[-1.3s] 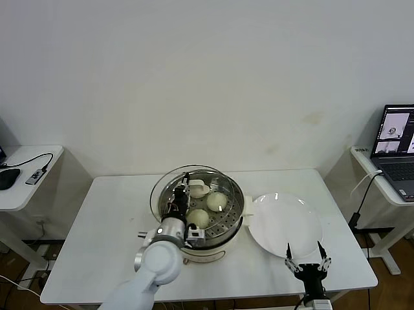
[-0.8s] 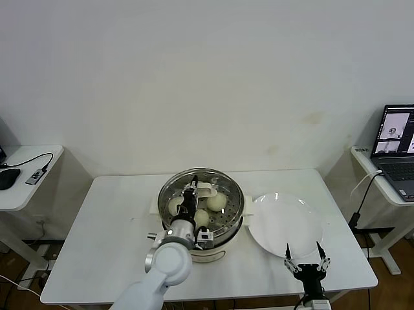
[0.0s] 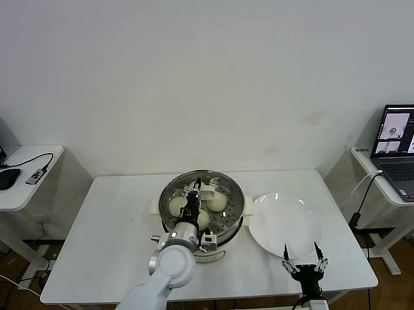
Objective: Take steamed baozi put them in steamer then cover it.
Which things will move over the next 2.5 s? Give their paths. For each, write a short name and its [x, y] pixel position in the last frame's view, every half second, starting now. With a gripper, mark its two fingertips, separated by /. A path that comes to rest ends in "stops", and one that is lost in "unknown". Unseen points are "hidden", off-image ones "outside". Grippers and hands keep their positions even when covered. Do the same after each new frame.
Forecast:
robot's left gripper: [201, 178]/[201, 180] [201, 176]/[202, 182] [193, 175]/[197, 193] [155, 194]/[177, 212] [121, 238]/[150, 242] [111, 260]/[140, 260]
robot's right gripper: [312, 242]/[284, 243] [311, 242]/[283, 243] [309, 242]/[281, 244] [305, 242]/[277, 245] [303, 245]/[275, 250] [300, 250]/[273, 256]

